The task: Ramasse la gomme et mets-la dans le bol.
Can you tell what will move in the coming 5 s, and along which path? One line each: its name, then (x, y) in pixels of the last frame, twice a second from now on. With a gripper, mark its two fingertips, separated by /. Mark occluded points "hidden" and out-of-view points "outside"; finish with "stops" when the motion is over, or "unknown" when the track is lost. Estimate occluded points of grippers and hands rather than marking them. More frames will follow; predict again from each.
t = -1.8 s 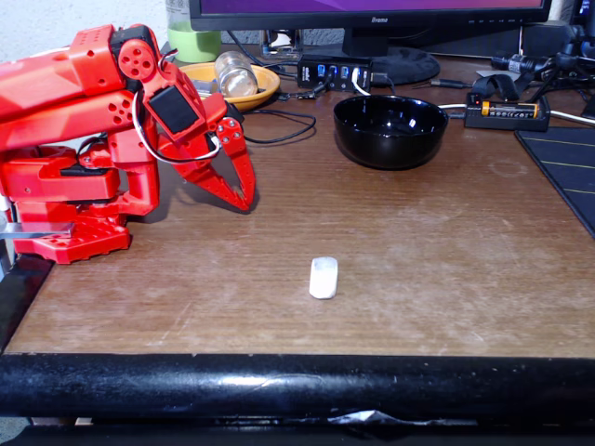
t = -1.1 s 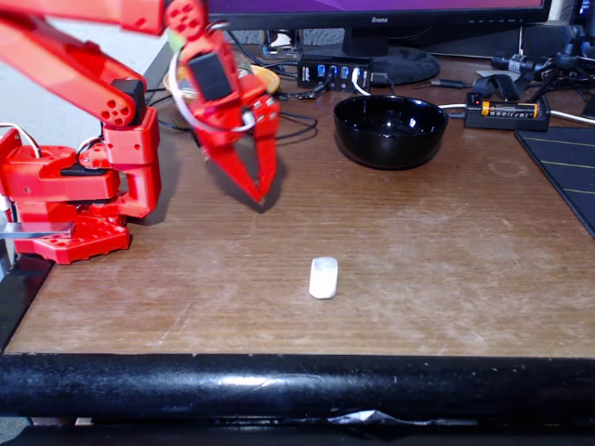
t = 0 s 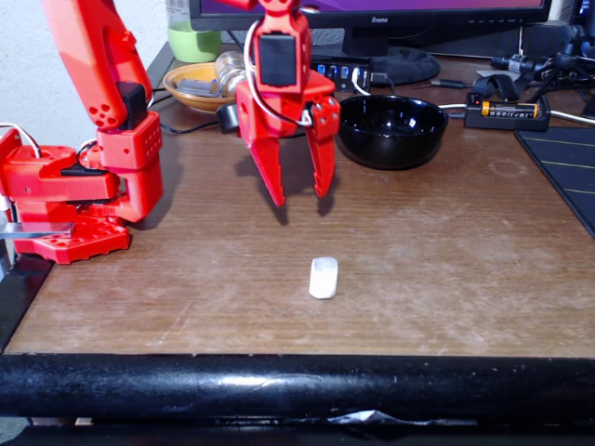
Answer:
white eraser: (324, 278) (324, 278) (324, 278) (324, 278) (324, 278) (324, 278) (324, 278) (324, 278) (321, 277) (303, 249) (278, 135)
red gripper: (281, 204)/(321, 196) (314, 239)/(366, 230) (317, 234)/(381, 221) (295, 249)/(359, 237) (290, 255)/(354, 243) (285, 265)/(349, 253) (279, 270)/(341, 259) (285, 274)/(347, 265) (294, 282)/(350, 273) (287, 257)/(320, 248) (265, 147)/(293, 132)

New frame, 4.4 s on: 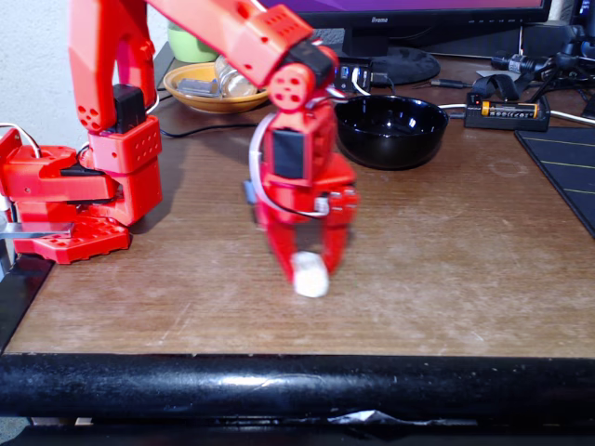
white eraser: (310, 274) (274, 148) (295, 85) (341, 73) (359, 65) hidden hidden hidden hidden hidden hidden
red gripper: (294, 282)/(328, 274) (260, 159)/(289, 144) (282, 98)/(309, 84) (329, 85)/(353, 69) (347, 76)/(368, 60) (360, 85)/(382, 70) (373, 93)/(397, 80) (381, 103)/(404, 90) (368, 114)/(383, 104) (355, 125)/(362, 118) (325, 147)/(330, 142)

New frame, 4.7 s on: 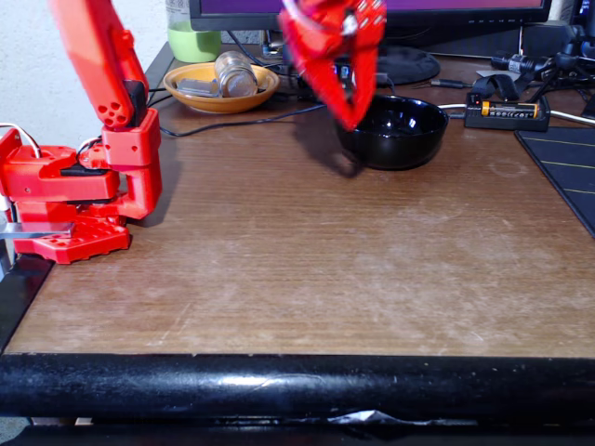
red gripper: (350, 129)/(354, 124) (309, 159)/(313, 154) (268, 188)/(272, 184) (256, 206)/(259, 202) (247, 219)/(252, 215) stops

